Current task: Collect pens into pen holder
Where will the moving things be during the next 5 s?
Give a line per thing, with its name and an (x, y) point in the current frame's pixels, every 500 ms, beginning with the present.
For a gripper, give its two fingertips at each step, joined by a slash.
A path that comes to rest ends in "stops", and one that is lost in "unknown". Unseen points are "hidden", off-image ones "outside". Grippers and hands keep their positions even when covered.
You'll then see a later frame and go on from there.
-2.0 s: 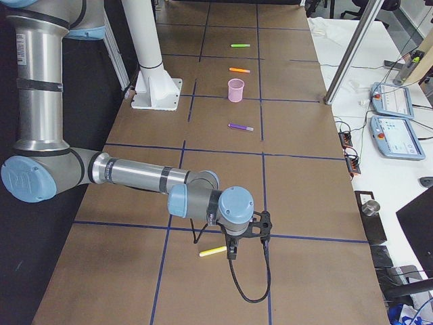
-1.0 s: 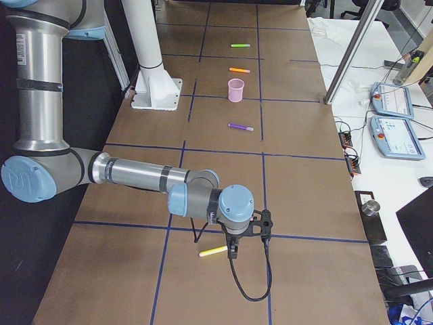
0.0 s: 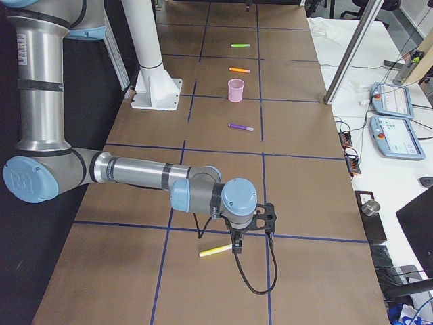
green highlighter pen: (240, 45) (240, 45) (240, 45) (240, 45) (240, 45) (240, 45) (242, 44) (243, 43) (248, 45) (249, 51) (244, 61)
robot's left gripper: (249, 6)/(247, 11) (250, 23)/(249, 29) (243, 40)/(245, 47) (242, 42)/(243, 49) (243, 43)/(243, 50) (243, 46)/(244, 50) (244, 46)/(244, 48) (246, 44)/(246, 45) (254, 43)/(254, 44) (255, 54)/(254, 55) (247, 65)/(245, 65)

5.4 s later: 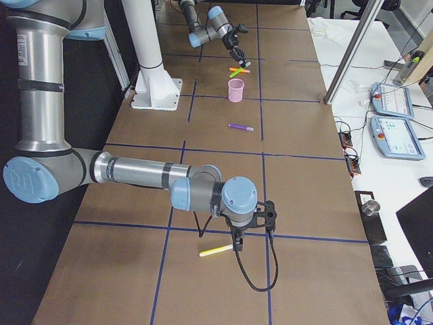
green highlighter pen: (240, 70) (242, 72) (244, 75) (245, 78) (241, 83) (238, 88) stops
robot's left gripper: (245, 69)/(244, 69) (253, 71)/(252, 71) (254, 73)/(253, 73) (251, 75)/(249, 76) (252, 71)/(248, 70) (258, 53)/(255, 53) (255, 34)/(254, 35) (249, 36)/(250, 39) (246, 37)/(247, 41) stops
robot's right gripper: (238, 216)/(238, 242) (238, 216)/(238, 242) (238, 216)/(238, 242) (238, 216)/(238, 242) (238, 216)/(238, 242) (236, 218)/(236, 244) (233, 222)/(236, 246) (223, 232)/(226, 256) (222, 234)/(226, 256) (225, 238)/(229, 259) (224, 241)/(227, 258)

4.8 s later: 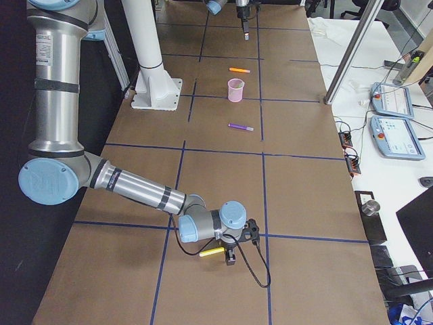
yellow highlighter pen: (216, 251) (217, 249) (218, 248) (223, 236) (237, 196) (252, 157) (261, 120) (251, 90) (245, 73) stops
robot's left gripper: (245, 37)/(246, 41) (244, 37)/(245, 41) (244, 37)/(245, 41) (244, 37)/(245, 41) (244, 37)/(245, 41) (241, 43)/(242, 48) (240, 48)/(241, 53) (240, 51)/(241, 57) stops
robot's right gripper: (224, 239)/(228, 260) (224, 244)/(226, 255) (225, 247)/(226, 251) (228, 237)/(228, 241) (236, 218)/(237, 222) (259, 171)/(260, 174) (270, 111)/(271, 114) (259, 81)/(260, 83) (249, 67)/(250, 69) (248, 66)/(249, 68) (248, 70)/(248, 72)

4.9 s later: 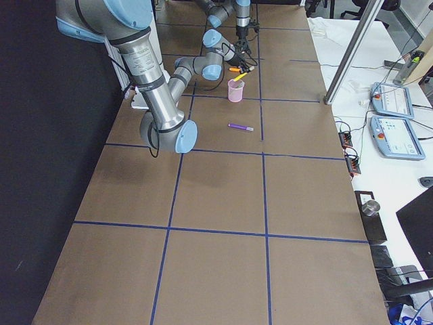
yellow highlighter pen: (244, 74) (241, 79) (239, 84) (237, 89) (237, 89) hidden hidden hidden hidden hidden hidden
robot's left gripper: (240, 52)/(241, 58) (240, 52)/(242, 57) (240, 52)/(241, 58) (240, 56)/(241, 62) (241, 60)/(241, 66) (243, 62)/(242, 70) (242, 66)/(240, 73) (242, 67)/(240, 74) (242, 68)/(240, 74) (241, 71)/(241, 73) (243, 69)/(243, 71)
robot's right gripper: (248, 69)/(249, 71) (245, 73)/(246, 75) (245, 72)/(247, 78) (242, 64)/(246, 77) (244, 70)/(247, 83) (243, 78)/(243, 91) stops

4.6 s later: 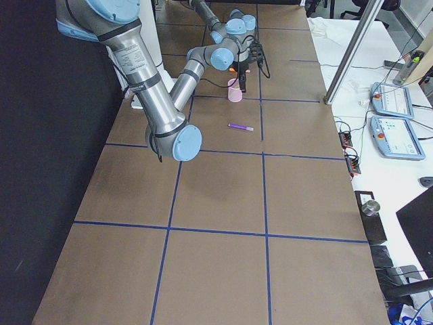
orange highlighter pen: (239, 70) (243, 66) (246, 58) (248, 55) (247, 64) (245, 73) hidden hidden hidden hidden hidden
robot's left gripper: (241, 71)/(241, 73) (244, 68)/(244, 69) (247, 59)/(246, 60) (250, 57)/(250, 58) (252, 68)/(251, 68) (248, 75)/(247, 75) (247, 79)/(246, 79) (247, 78)/(244, 79) (248, 74)/(244, 74) (251, 56)/(250, 57) (254, 40)/(253, 42)
robot's right gripper: (244, 79)/(244, 92) (244, 80)/(244, 93) (243, 84)/(243, 96) (242, 85)/(242, 98) (242, 87)/(242, 100) (242, 90)/(242, 103) (242, 90)/(242, 103) (242, 90)/(242, 102) (242, 92)/(242, 105) (243, 102)/(243, 114) (248, 115)/(246, 126)

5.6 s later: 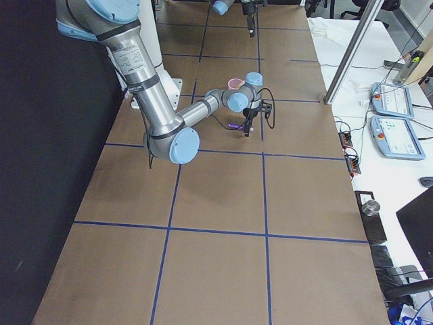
purple highlighter pen: (241, 127) (241, 127) (241, 126) (241, 122) (241, 119) (243, 111) (249, 89) (245, 78) (242, 69) stops
robot's right gripper: (249, 124)/(246, 135) (249, 124)/(247, 135) (249, 124)/(246, 134) (248, 127)/(246, 131) (247, 125)/(247, 127) (249, 113)/(248, 115) (256, 85)/(256, 88) (250, 71)/(251, 73) (246, 64)/(247, 66) stops

